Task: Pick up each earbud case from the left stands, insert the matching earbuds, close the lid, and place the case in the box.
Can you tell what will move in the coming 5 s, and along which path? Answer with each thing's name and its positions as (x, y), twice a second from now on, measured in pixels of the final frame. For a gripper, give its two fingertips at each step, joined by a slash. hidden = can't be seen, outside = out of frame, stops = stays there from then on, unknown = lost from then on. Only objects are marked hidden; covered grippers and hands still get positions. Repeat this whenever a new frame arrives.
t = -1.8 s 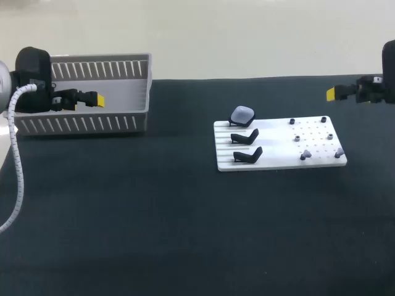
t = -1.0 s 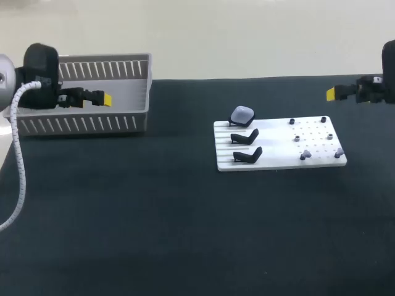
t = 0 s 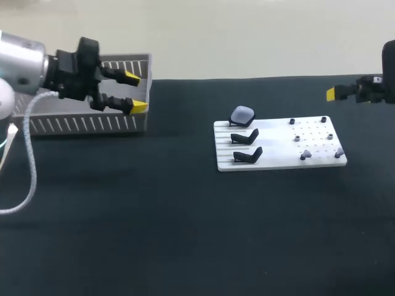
robot's left gripper: (136, 84)/(144, 108) (168, 88)/(169, 112) (181, 99)/(182, 119) (198, 102)/(198, 123) (210, 104)/(211, 125) (217, 105)/(218, 121) (219, 108)/(221, 123) (225, 112)/(226, 125) (228, 115)/(228, 125) (231, 115)/(232, 126) (235, 115)/(235, 126)

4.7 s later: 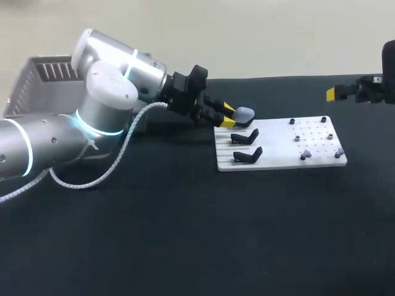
lavender earbud case: (243, 115) (243, 115) (243, 115) (243, 115) (242, 113) (230, 96) (206, 83) (197, 90) (199, 95) (202, 96) (203, 96)
robot's left gripper: (233, 115)/(233, 126) (234, 112)/(234, 126) (234, 112)/(235, 125) (237, 114)/(237, 126) (238, 114)/(238, 121) (226, 97)/(226, 104) (202, 84)/(201, 89) (192, 92)/(192, 98) (195, 97)/(195, 104) stops

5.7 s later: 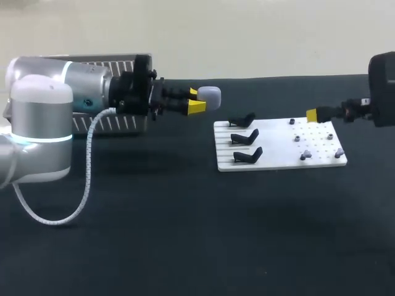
lavender earbud case: (209, 99) (213, 103) (217, 108) (220, 110) (222, 111) (224, 111) stops
robot's left gripper: (205, 99)/(204, 106) (206, 103)/(205, 110) (210, 108)/(210, 117) (217, 112)/(217, 120) (220, 113)/(220, 121) stops
robot's right gripper: (310, 116)/(337, 113) (297, 130)/(326, 126) (282, 123)/(312, 118) (269, 122)/(300, 116) (252, 127)/(284, 119) (242, 125)/(274, 117) (235, 120)/(265, 112) (231, 118)/(263, 109) (229, 118)/(261, 109) (229, 115)/(261, 107) (234, 105)/(266, 96)

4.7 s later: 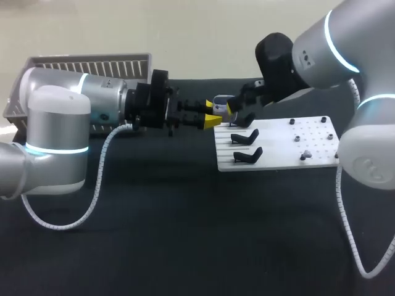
lavender earbud: (339, 152) (339, 152) (339, 152) (339, 152) (339, 152) (339, 152) (339, 152) (340, 152) (340, 152) (341, 152) (327, 148)
robot's right gripper: (230, 111)/(262, 103) (245, 104)/(277, 90) (291, 122)/(329, 105) (321, 147)/(357, 130) (328, 157)/(362, 142) (335, 154)/(353, 148) (334, 155)/(350, 150) (335, 156)/(349, 151) (336, 156)/(348, 152) (338, 155)/(345, 153) (326, 149)/(334, 148)

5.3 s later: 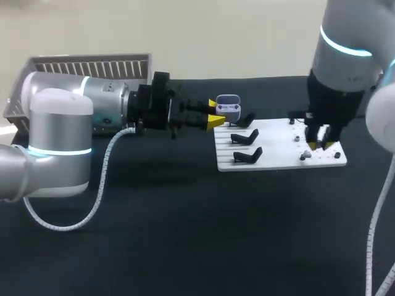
lavender earbud: (318, 145) (290, 131) (277, 122) (259, 111) (243, 104) (232, 101) (230, 101) (231, 102) (231, 103) (232, 105) (233, 106)
robot's right gripper: (316, 148)/(324, 148) (281, 131)/(290, 130) (278, 129)/(287, 129) (257, 106)/(266, 108) (247, 104)/(255, 106) (233, 100)/(239, 103) (230, 101)/(237, 104) (230, 101)/(236, 104) (231, 102)/(238, 105) (232, 104)/(239, 107) (231, 104)/(242, 109)

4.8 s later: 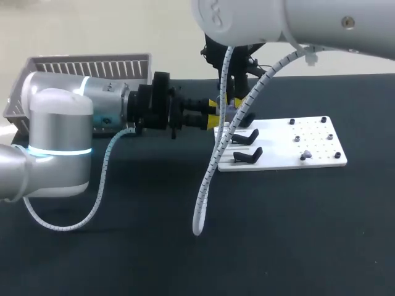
lavender earbud: (307, 154) (307, 154) (307, 154) (307, 154) (307, 154) (307, 154) (307, 154) (307, 154) (307, 154) (307, 153) (306, 145)
robot's right gripper: (232, 104)/(239, 107) (224, 97)/(247, 109) (237, 102)/(280, 114) (278, 119)/(323, 133) (286, 117)/(326, 136) (296, 134)/(337, 148) (298, 149)/(335, 157) (299, 152)/(318, 156) (301, 152)/(318, 156) (303, 155)/(315, 158) (305, 157)/(312, 159)

